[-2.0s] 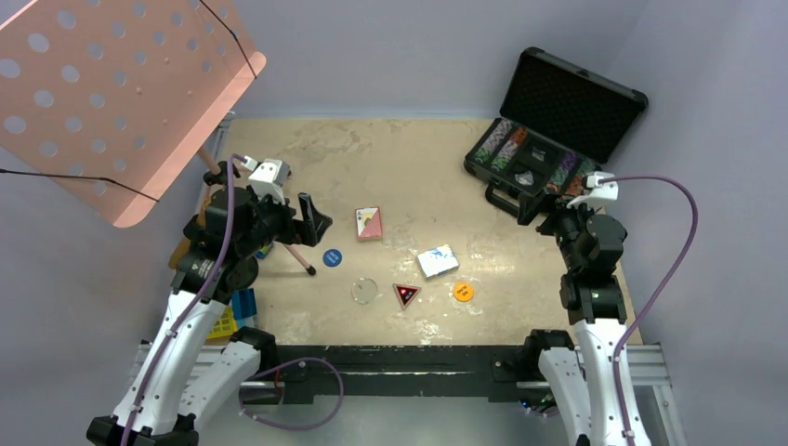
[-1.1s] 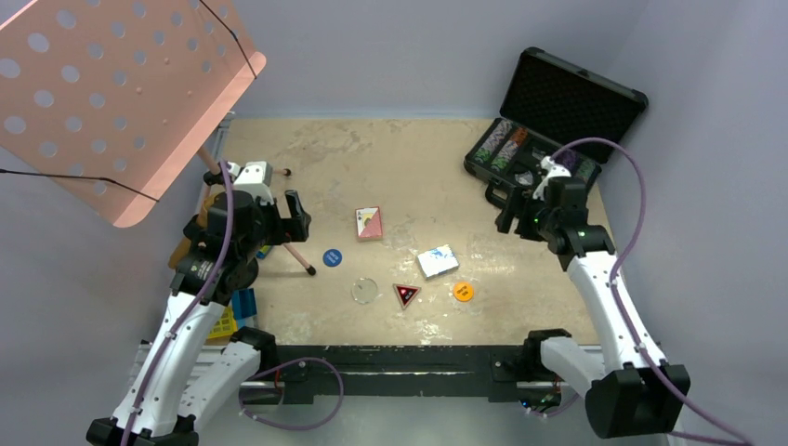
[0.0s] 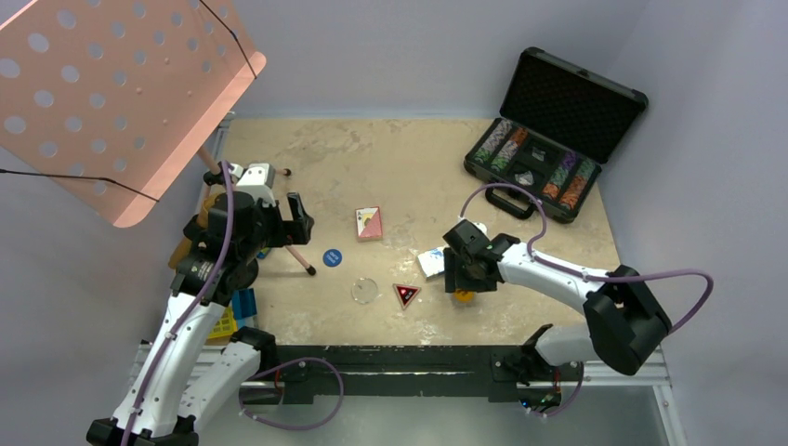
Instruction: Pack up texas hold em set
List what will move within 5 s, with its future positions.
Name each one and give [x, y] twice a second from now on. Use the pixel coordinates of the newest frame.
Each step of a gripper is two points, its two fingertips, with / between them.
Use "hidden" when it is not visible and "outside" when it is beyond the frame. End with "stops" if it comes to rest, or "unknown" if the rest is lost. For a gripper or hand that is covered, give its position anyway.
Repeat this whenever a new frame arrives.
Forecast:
orange round button: [463, 292] [463, 292] [462, 293] [462, 293] [459, 285] [478, 227] [512, 174] [528, 176] stops
robot's right gripper: [451, 290]/[476, 289] [451, 292]/[473, 291] [451, 292]/[470, 292] [453, 293]/[469, 292] [451, 284]/[468, 283] [468, 229]/[485, 230] [505, 170]/[520, 173] [523, 175]/[538, 178] stops

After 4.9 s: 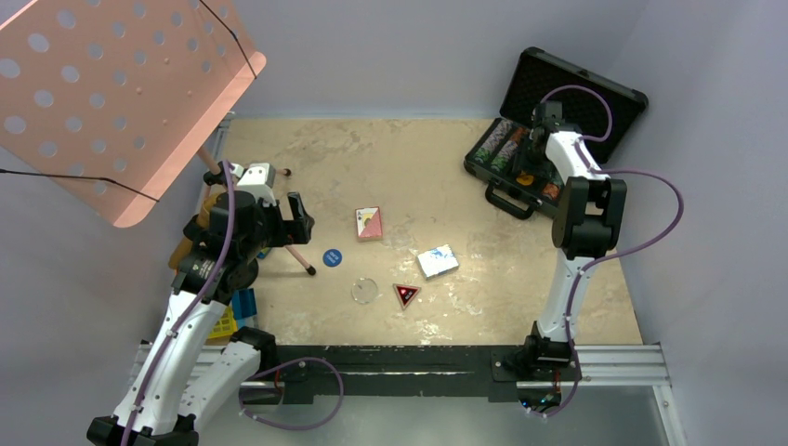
robot's left gripper: [275, 220]/[312, 220] [275, 220]/[312, 220] [275, 220]/[312, 220] [275, 220]/[312, 220] [275, 220]/[312, 220] [274, 220]/[312, 220] [273, 219]/[311, 219] [269, 220]/[306, 220] [255, 218]/[294, 217] stops
robot's right gripper: [517, 177]/[532, 180] [516, 177]/[534, 181] [514, 174]/[539, 179] [524, 159]/[532, 161] [520, 176]/[527, 177] [516, 168]/[536, 172] [489, 153]/[513, 154] [393, 209]/[413, 201] [337, 251]/[353, 237] [326, 258]/[340, 243] [324, 267]/[338, 251]

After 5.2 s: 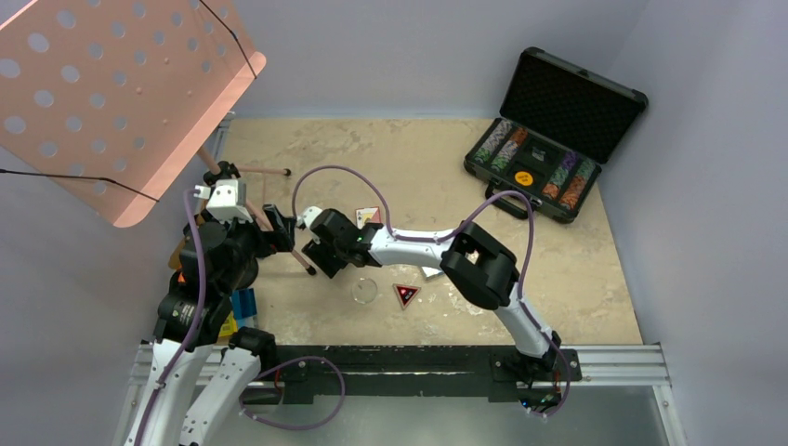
robot's right gripper: [325, 267]/[339, 250] [326, 264]/[339, 248] [326, 265]/[339, 249] [329, 261]/[340, 250] [331, 261]/[342, 250] [345, 254]/[355, 244] [363, 246]/[376, 236] [374, 257]/[396, 244] [373, 262]/[393, 251] stops

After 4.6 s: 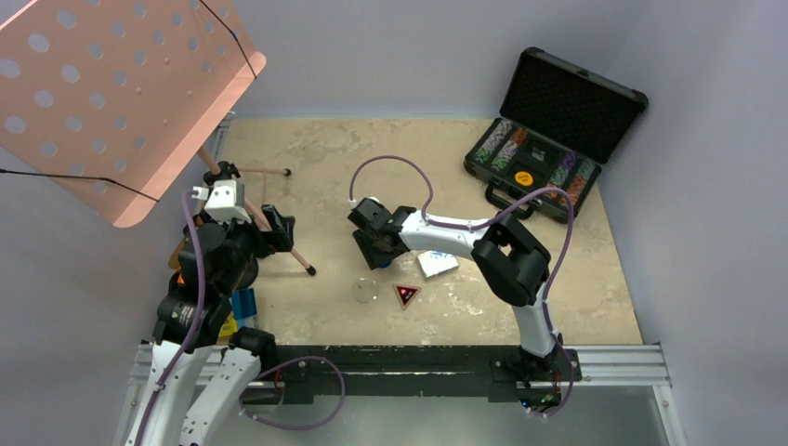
blue round button: [383, 259] [383, 259] [382, 259] [382, 259] [382, 259] [382, 258] [376, 259] [351, 271] [339, 277] stops
robot's left gripper: [254, 218]/[293, 217] [254, 218]/[293, 217] [254, 218]/[293, 217] [254, 218]/[293, 217] [254, 218]/[293, 217] [254, 218]/[293, 217] [254, 218]/[293, 217] [254, 218]/[293, 217] [275, 222]/[307, 222] [317, 251]/[345, 259] [322, 271]/[348, 279]
robot's right gripper: [375, 263]/[391, 255] [376, 263]/[390, 255] [375, 254]/[384, 250] [370, 253]/[391, 242] [374, 260]/[391, 251] [376, 260]/[390, 252] [375, 258]/[388, 251] [370, 251]/[384, 244] [372, 254]/[394, 243] [413, 226]/[437, 220] [415, 226]/[438, 219]

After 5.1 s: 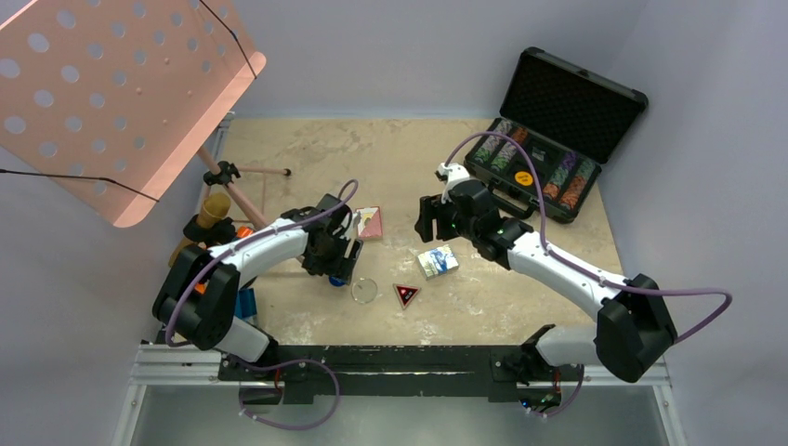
blue round button: [339, 277] [339, 277] [338, 277] [339, 277] [348, 277] [351, 277] [351, 275] [353, 269] hidden hidden hidden
robot's left gripper: [324, 274]/[349, 282] [326, 275]/[349, 283] [326, 276]/[346, 283] [332, 277]/[349, 283] [340, 277]/[357, 282] [343, 277]/[359, 282] [343, 274]/[359, 279] [347, 267]/[363, 273] [360, 271]/[375, 280] [366, 273]/[381, 281] [367, 273]/[382, 282]
robot's right gripper: [416, 226]/[439, 219] [414, 225]/[436, 218] [414, 226]/[436, 219] [415, 226]/[437, 218] [414, 228]/[436, 220] [414, 228]/[435, 221] [411, 234]/[432, 226] [394, 248]/[410, 245] [387, 260]/[397, 259] [383, 269]/[389, 269] [378, 272]/[381, 273]

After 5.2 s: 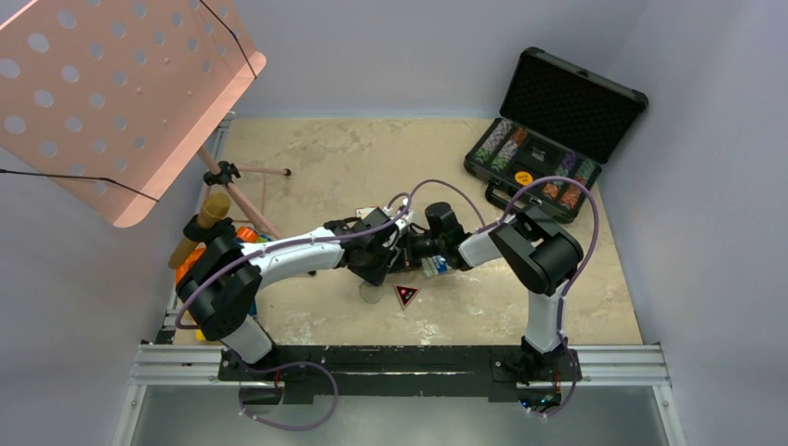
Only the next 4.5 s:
blue round button: hidden [384, 253] [464, 192] [512, 161] [539, 147] [539, 151] stops
robot's left gripper: [369, 274]/[381, 282] [362, 264]/[386, 280] [344, 250]/[374, 267] stops
robot's right gripper: [378, 272]/[378, 272] [383, 264]/[383, 264] [465, 192]/[465, 192] [538, 144]/[538, 144] [542, 145]/[542, 145] [541, 151]/[541, 151] [541, 152]/[541, 152] [535, 150]/[549, 160] [544, 153]/[557, 160] [544, 155]/[552, 160]

